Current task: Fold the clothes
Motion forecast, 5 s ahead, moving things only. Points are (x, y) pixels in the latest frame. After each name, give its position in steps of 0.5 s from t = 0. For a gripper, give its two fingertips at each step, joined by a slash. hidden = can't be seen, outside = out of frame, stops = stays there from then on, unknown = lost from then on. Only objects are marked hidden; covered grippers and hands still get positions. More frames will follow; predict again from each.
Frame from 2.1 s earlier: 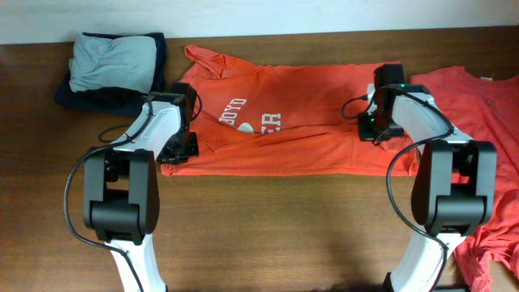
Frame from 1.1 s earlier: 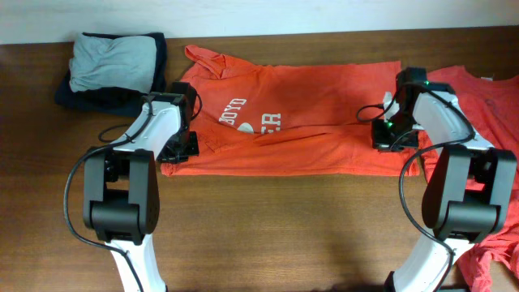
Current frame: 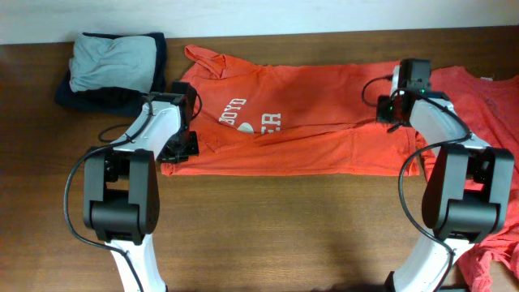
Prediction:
robot's left gripper: (175, 162)/(177, 162) (175, 161)/(177, 161) (160, 138)/(172, 137) (153, 114)/(189, 107) (190, 51)/(225, 50) (218, 38)/(245, 39) (187, 50)/(207, 50) (185, 32)/(204, 32) (181, 36)/(199, 35) (184, 43)/(202, 43) (195, 53)/(201, 53)
robot's right gripper: (389, 111)/(394, 111) (401, 112)/(408, 112) (414, 129)/(437, 134) (404, 122)/(435, 131) (397, 119)/(434, 131) stops

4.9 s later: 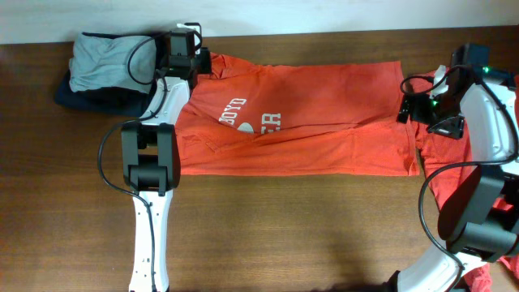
robot's left gripper: (192, 53)/(204, 52) (195, 37)/(196, 37) (190, 34)/(198, 34) (193, 37)/(208, 37) (203, 40)/(205, 40) (199, 32)/(199, 32) (199, 52)/(199, 52) (191, 70)/(203, 69) (198, 42)/(217, 38) (206, 51)/(221, 47) (205, 44)/(219, 39)

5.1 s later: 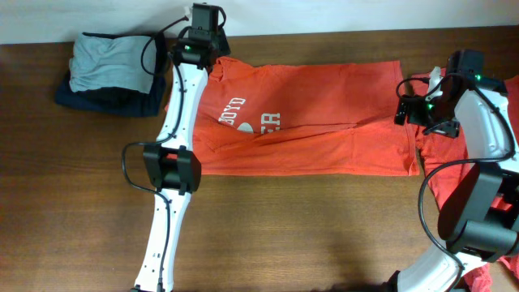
robot's left gripper: (205, 44)/(219, 39) (203, 53)/(217, 49) (204, 53)/(212, 50) (206, 51)/(206, 51) (202, 56)/(202, 56) (192, 60)/(192, 60) (188, 68)/(188, 68) (187, 65)/(187, 65) (174, 69)/(190, 62) (185, 66)/(189, 64) (185, 63)/(189, 61)

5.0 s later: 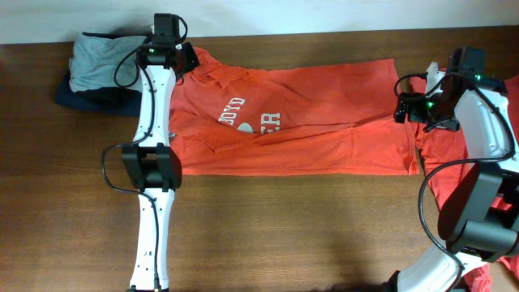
robot's left gripper: (185, 63)/(189, 61) (180, 61)/(184, 59) (180, 59)/(182, 58) (171, 62)/(189, 55) (171, 64)/(188, 58) (178, 63)/(189, 59) (185, 58)/(185, 58) (185, 48)/(185, 48) (190, 58)/(190, 58) (197, 58)/(197, 58) (202, 60)/(202, 60)
robot's right gripper: (394, 114)/(430, 120) (393, 114)/(429, 120) (394, 113)/(430, 118) (393, 113)/(429, 118) (394, 112)/(430, 116) (394, 111)/(430, 116) (394, 109)/(430, 113) (402, 88)/(439, 92) (384, 62)/(420, 63) (378, 52)/(409, 52) (374, 61)/(403, 60)

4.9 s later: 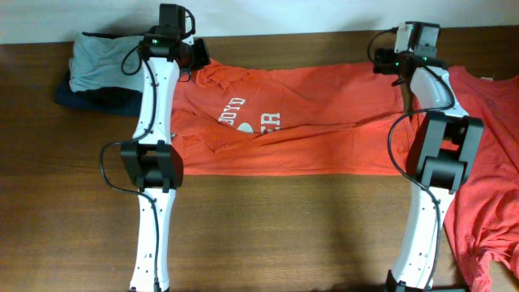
orange T-shirt with white lettering: (289, 119) (289, 119) (289, 119) (289, 119) (290, 122) (290, 129) (288, 135) (286, 141) stops
robot's left gripper: (203, 60)/(203, 60) (200, 61)/(200, 61) (200, 60)/(200, 60) (198, 55)/(198, 55) (193, 63)/(193, 63) (191, 78)/(191, 78) (189, 72)/(189, 72) (180, 109)/(180, 109) (184, 124)/(184, 124) (179, 125)/(179, 125) (162, 129)/(190, 123)
robot's right gripper: (375, 57)/(404, 57) (376, 62)/(399, 62) (383, 60)/(391, 61) (386, 63)/(386, 63) (399, 58)/(399, 58) (395, 77)/(396, 77) (404, 96)/(404, 96) (401, 112)/(402, 112) (394, 135)/(394, 135) (393, 148)/(394, 148) (383, 148)/(405, 148)

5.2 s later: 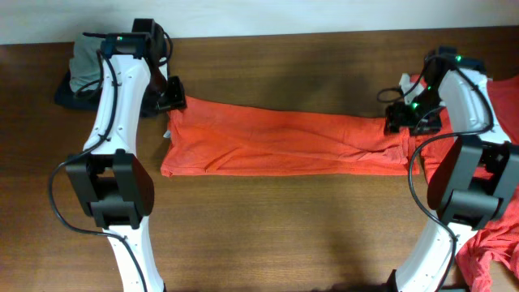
orange T-shirt with white lettering: (285, 142) (285, 142) (285, 142) (285, 142) (285, 142) (285, 142) (285, 142) (286, 140) (295, 139) (315, 139) (289, 138)
robot's left gripper: (159, 116)/(182, 110) (193, 110)/(193, 110) (191, 133)/(191, 133) (185, 103)/(185, 103) (181, 113)/(183, 113) (179, 112)/(185, 112) (178, 111)/(186, 111) (179, 107)/(185, 107) (152, 66)/(174, 63) (102, 79)/(133, 70) (96, 81)/(129, 70)
robot's right gripper: (384, 133)/(409, 134) (377, 140)/(377, 140) (386, 158)/(389, 158) (382, 139)/(391, 141) (410, 144)/(426, 149) (406, 141)/(424, 148) (401, 142)/(419, 147) (401, 146)/(401, 146) (419, 132)/(420, 132) (430, 120)/(431, 120) (329, 114)/(330, 114)

